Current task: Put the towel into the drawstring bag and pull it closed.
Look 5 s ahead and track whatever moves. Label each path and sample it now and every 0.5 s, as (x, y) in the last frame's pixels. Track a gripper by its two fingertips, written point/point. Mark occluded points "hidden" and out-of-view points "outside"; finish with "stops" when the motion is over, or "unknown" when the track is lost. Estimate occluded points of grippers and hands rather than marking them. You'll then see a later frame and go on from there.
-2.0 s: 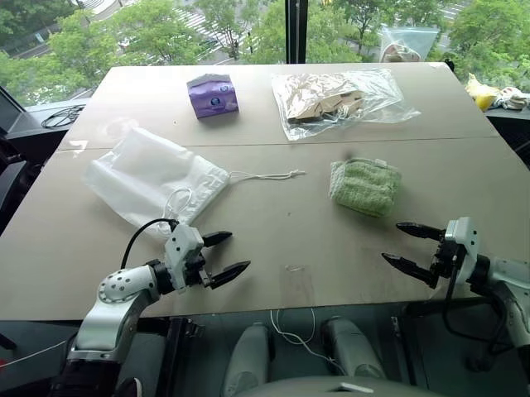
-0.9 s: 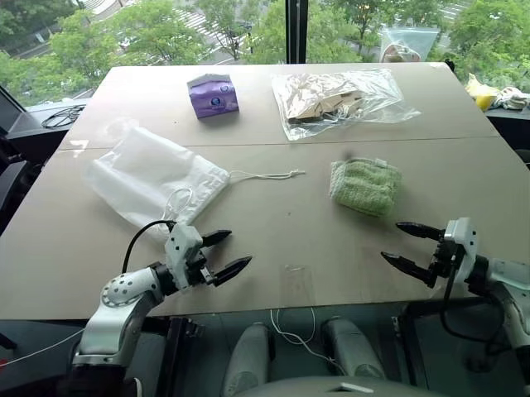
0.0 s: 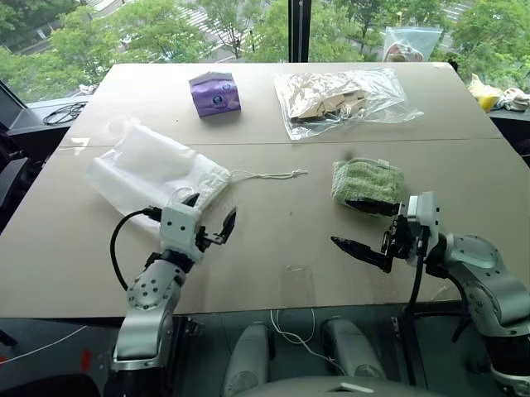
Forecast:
white drawstring bag: (155, 179) (155, 178) (158, 170) (170, 155) (182, 141) (197, 135) (197, 138) (201, 140) (208, 143) (229, 142) (237, 129)
green towel: (365, 187) (365, 187) (365, 187) (365, 187) (365, 187) (365, 187) (378, 184) (367, 187) (352, 191) (304, 196) (299, 186)
left gripper: (199, 194)/(236, 208) (181, 197)/(212, 208) (178, 191)/(194, 197) (175, 166)/(185, 170) (172, 141)/(176, 142) (180, 128)/(184, 130) (182, 132)/(186, 134) (191, 138)/(196, 139) (203, 142)/(207, 144) (231, 149)/(235, 151) (254, 158)/(258, 159)
right gripper: (345, 201)/(331, 237) (348, 202)/(332, 237) (352, 199)/(335, 233) (360, 192)/(339, 221) (369, 184)/(343, 209) (386, 169)/(356, 182) (389, 175)/(374, 187) (374, 187)/(367, 194) (359, 197)/(355, 202) (313, 200)/(311, 203) (305, 185)/(302, 189)

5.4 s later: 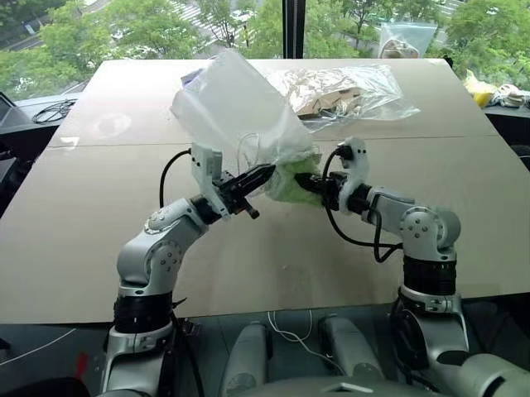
white drawstring bag: (243, 118) (269, 116) (304, 106) (303, 129) (297, 143) (295, 146) (294, 146) (293, 153) stops
green towel: (295, 178) (305, 160) (321, 136) (311, 139) (303, 147) (301, 151) (301, 151) (297, 160) (294, 164) stops
left gripper: (272, 165)/(276, 166) (292, 166)/(295, 167) (317, 150)/(320, 152) (330, 131)/(332, 133) (309, 119)/(313, 120) (304, 117)/(307, 118) (303, 116)/(307, 118) (299, 112)/(308, 113) (246, 145)/(260, 152) (253, 180)/(267, 194) (266, 183)/(276, 193)
right gripper: (298, 174)/(295, 177) (311, 160)/(307, 164) (330, 137)/(326, 141) (328, 133)/(319, 141) (304, 147)/(296, 154) (334, 176)/(321, 188) (352, 169)/(345, 176) (366, 157)/(362, 160) (368, 155)/(365, 158) (364, 154)/(360, 157) (364, 153)/(361, 156)

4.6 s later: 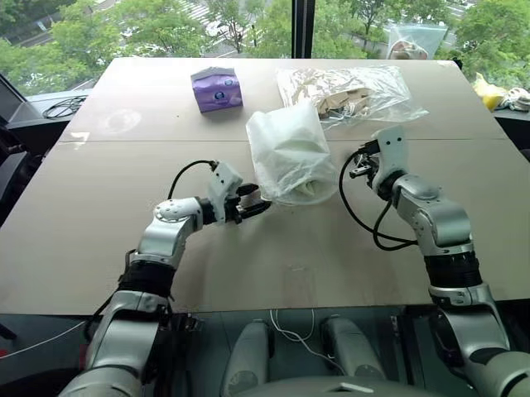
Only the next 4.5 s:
white drawstring bag: (291, 154) (292, 155) (291, 153) (284, 125) (282, 127) (285, 130) (284, 133) (278, 134) (284, 135) (282, 136)
green towel: (296, 165) (297, 165) (293, 163) (286, 128) (286, 128) (284, 132) (284, 136) (277, 137) (283, 138) (282, 139)
left gripper: (258, 187)/(272, 202) (268, 182)/(277, 190) (251, 171)/(253, 175) (175, 116)/(179, 122) (123, 132)/(127, 138) (110, 151)/(114, 155) (157, 138)/(164, 145) (206, 151)/(221, 167) (192, 159)/(206, 175) (189, 175)/(201, 191)
right gripper: (363, 154)/(359, 157) (364, 152)/(361, 156) (371, 146)/(368, 150) (393, 127)/(389, 131) (404, 131)/(401, 135) (433, 136)/(429, 139) (434, 140)/(427, 145) (415, 160)/(396, 175) (407, 174)/(389, 189) (400, 187)/(383, 201)

